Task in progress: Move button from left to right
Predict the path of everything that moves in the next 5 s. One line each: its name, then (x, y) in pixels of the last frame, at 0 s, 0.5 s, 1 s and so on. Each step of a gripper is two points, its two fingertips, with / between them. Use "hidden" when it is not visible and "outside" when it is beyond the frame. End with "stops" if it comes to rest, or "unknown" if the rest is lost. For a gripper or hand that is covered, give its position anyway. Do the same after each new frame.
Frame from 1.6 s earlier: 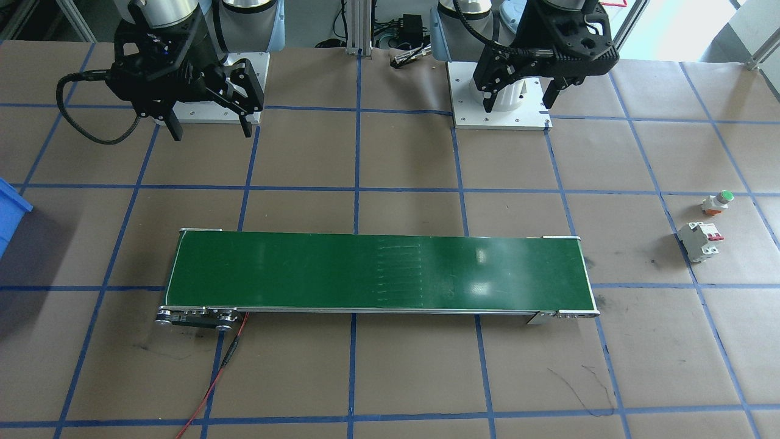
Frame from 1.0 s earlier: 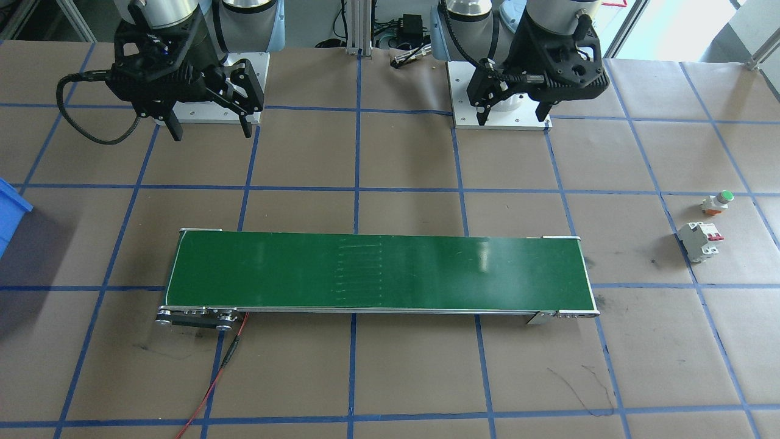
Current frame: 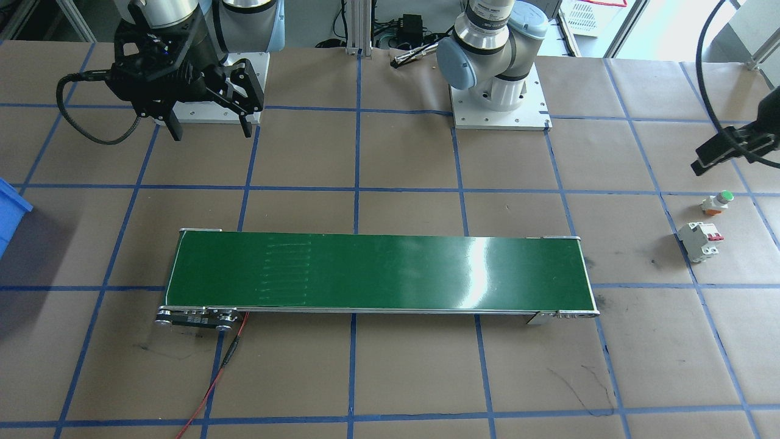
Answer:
green-capped push button: (717, 204) (717, 204) (717, 204) (717, 204) (717, 204) (717, 204) (720, 203) (727, 200) (735, 197) (697, 214) (638, 239)
robot's left gripper: (747, 156)/(698, 168) outside/(773, 162) outside/(743, 183) (760, 197)/(723, 195) (748, 203)/(713, 198) (731, 205)/(707, 201) (718, 204)/(712, 203) (723, 196)/(723, 196) (756, 187)/(756, 187) (700, 214)/(700, 214) (602, 230)/(602, 230)

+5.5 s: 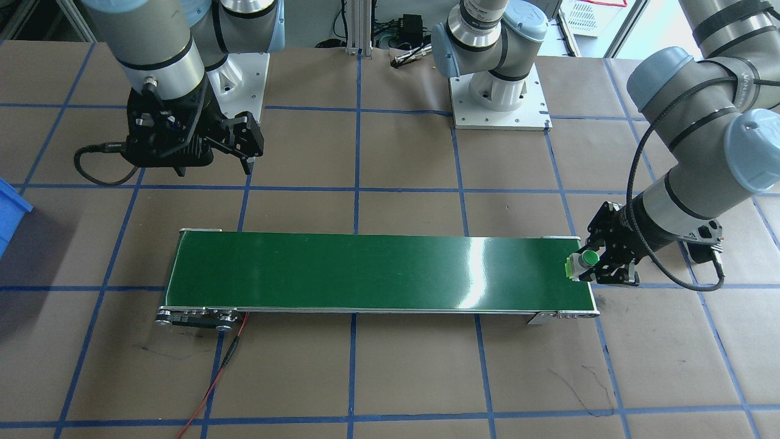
green-capped push button: (580, 263) (567, 265) (558, 266) (557, 267) (545, 269) (524, 271) (489, 271) (453, 270) (417, 270) (381, 269) (346, 269)
robot's left gripper: (584, 266)/(584, 266) (568, 271)/(568, 271) (561, 268)/(561, 268) (560, 267)/(561, 273) (563, 250)/(569, 292) (553, 248)/(558, 293) (568, 243)/(566, 286) (590, 207)/(556, 234) (554, 154)/(504, 167) (560, 112)/(503, 122) (561, 110)/(504, 119)
robot's right gripper: (246, 167)/(184, 169) (236, 182)/(175, 180) (237, 187)/(176, 185) (241, 195)/(180, 194) (241, 198)/(180, 198) (241, 200)/(180, 199) (265, 217)/(209, 219) (267, 229)/(218, 238) (266, 233)/(218, 237) (270, 236)/(223, 235) (298, 242)/(250, 241)

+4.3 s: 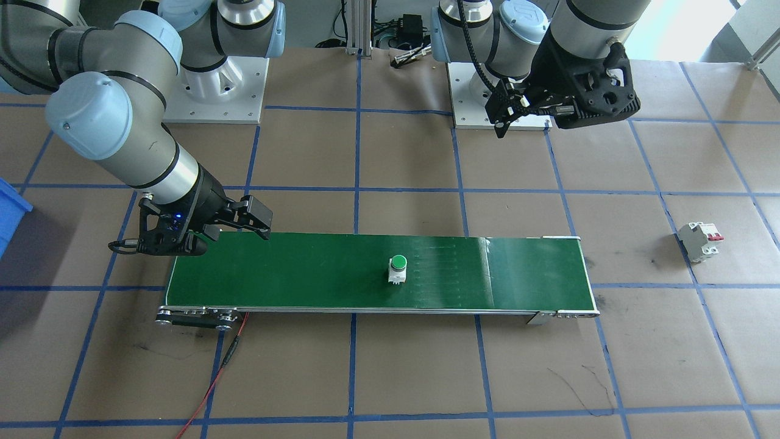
green-capped push button: (397, 270) (362, 269) (327, 269) (278, 266) (202, 259) (134, 252) hidden hidden hidden hidden hidden
robot's left gripper: (557, 122)/(502, 132) (561, 110)/(504, 119) stops
robot's right gripper: (266, 235)/(218, 236) (285, 238)/(237, 236) (308, 254)/(260, 254) (297, 265)/(282, 266) (249, 274)/(249, 274) (118, 248)/(118, 248) outside outside outside outside outside

